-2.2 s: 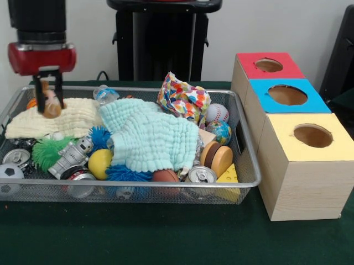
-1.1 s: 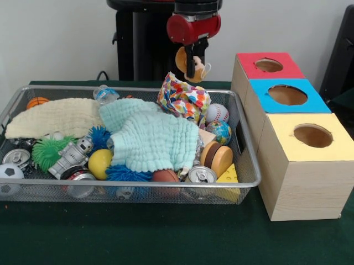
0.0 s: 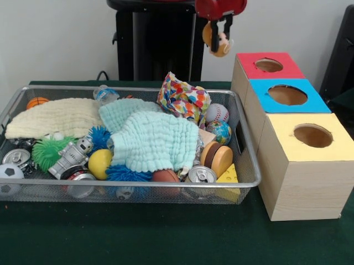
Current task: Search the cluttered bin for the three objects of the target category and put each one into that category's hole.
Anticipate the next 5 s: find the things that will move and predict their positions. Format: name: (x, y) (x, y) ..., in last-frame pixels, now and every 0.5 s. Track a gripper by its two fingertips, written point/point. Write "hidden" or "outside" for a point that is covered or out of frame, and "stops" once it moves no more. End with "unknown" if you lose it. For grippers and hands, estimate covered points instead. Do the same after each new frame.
brown plush animal: (216, 40) (236, 34) (243, 38) (255, 40) (257, 45) (248, 56) (254, 57) (263, 60) (269, 58) (269, 51) (262, 56)
gripper: (227, 47)/(223, 48) (241, 44)/(237, 44) (244, 48)/(241, 49) (263, 50)/(259, 51) (257, 57)/(253, 58) (251, 65)/(247, 66) (258, 67)/(254, 68) (265, 69)/(261, 70) (272, 66)/(268, 67) (269, 60)/(265, 60) (262, 67)/(258, 67)

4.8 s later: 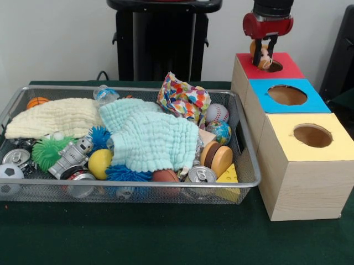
brown plush animal: (261, 55) (263, 57) (264, 58) (265, 59) (267, 59) (267, 60) (268, 60) (271, 59) (280, 58) hidden hidden
gripper: (262, 64)/(258, 65) (264, 68)/(260, 69) (263, 69)/(259, 69) (264, 69)/(260, 70) (264, 69)/(260, 70) (265, 70)/(260, 70) (265, 70)/(260, 70) (265, 70)/(260, 70) (280, 69)/(275, 68) (265, 87)/(260, 86) (261, 94)/(256, 94)

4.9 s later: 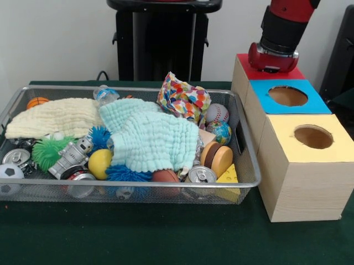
gripper: (261, 94)/(256, 94) (262, 95)/(256, 94) (262, 95)/(256, 94) (269, 80)/(260, 81) (282, 42)/(264, 43) (268, 32)/(248, 32) (250, 43)/(231, 43) (199, 72)/(182, 72) (204, 90)/(188, 91) stops

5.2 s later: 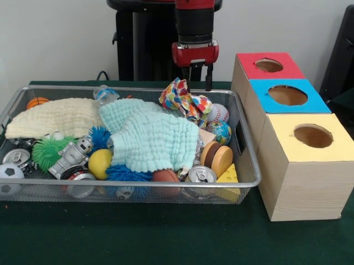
colorful polka-dot cloth: (185, 102) (183, 103) (181, 101) (180, 107) (173, 111) (141, 109) (84, 98) (67, 99) (95, 113) (89, 109) (78, 104)
mint green cloth: (150, 136) (150, 136) (150, 136) (150, 136) (148, 136) (128, 134) (87, 131) (75, 133) (101, 138) (100, 139) (98, 139)
crushed clear plastic bottle: (106, 96) (106, 96) (106, 96) (106, 96) (106, 96) (99, 97) hidden hidden (53, 110) (50, 110) (49, 112)
crushed clear plastic bottle: (125, 149) (125, 149) (125, 149) (125, 149) (125, 149) (125, 149) (124, 149) (124, 149) (139, 155) (139, 153) (138, 151)
gripper: (204, 90)/(189, 92) (200, 90)/(183, 93) (181, 80)/(164, 84) (182, 114)/(164, 117) (168, 131)/(168, 131) (136, 129)/(136, 129) (72, 104)/(72, 104) (74, 114)/(54, 117) (131, 142)/(116, 147) (102, 127)/(84, 130) (80, 122)/(60, 123)

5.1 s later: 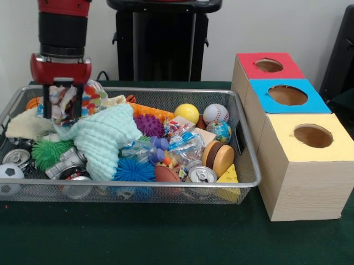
gripper: (71, 117)/(49, 118) (51, 84)/(27, 84) (58, 63)/(34, 63) (96, 59)/(72, 61) (113, 60)/(90, 63) (122, 59)/(99, 63) (128, 61)/(106, 65) (179, 86)/(158, 92) (195, 112)/(172, 119) (142, 120)/(116, 125) (144, 136)/(118, 142)

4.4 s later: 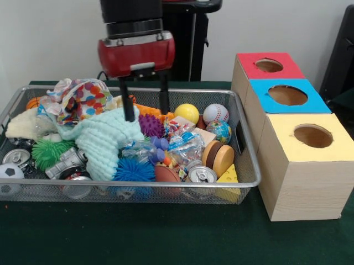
crushed clear plastic bottle: (138, 151) (138, 151) (138, 151) (138, 151) (137, 149) (140, 141) (143, 144) (149, 151) (151, 154) stops
gripper: (159, 115)/(133, 121) (136, 133)/(110, 139) (168, 140)/(145, 146) (166, 150)/(144, 156) (155, 163)/(134, 169) (157, 151)/(137, 157) (183, 127)/(165, 133) (192, 123)/(175, 130) (176, 126)/(158, 132) (166, 131)/(148, 137) (163, 139)/(144, 144)

